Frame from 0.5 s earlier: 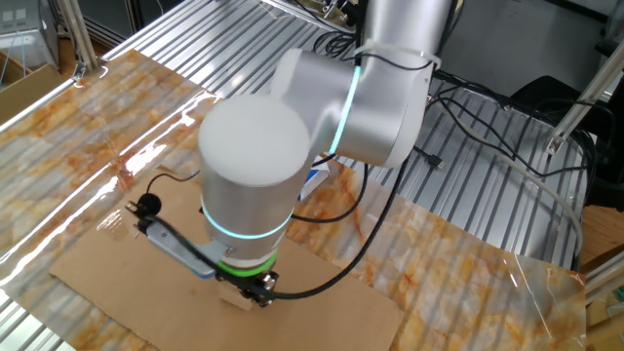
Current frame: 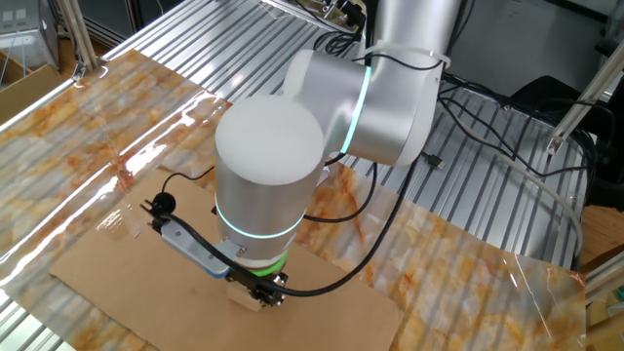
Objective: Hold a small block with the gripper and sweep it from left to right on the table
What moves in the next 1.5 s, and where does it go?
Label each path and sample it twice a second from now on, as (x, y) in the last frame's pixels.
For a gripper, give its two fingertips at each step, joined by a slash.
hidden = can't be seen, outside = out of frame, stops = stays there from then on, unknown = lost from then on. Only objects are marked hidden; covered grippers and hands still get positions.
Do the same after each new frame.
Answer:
gripper: (264, 299)/(236, 280) (273, 298)/(246, 279) (274, 298)/(246, 278) (279, 302)/(242, 274)

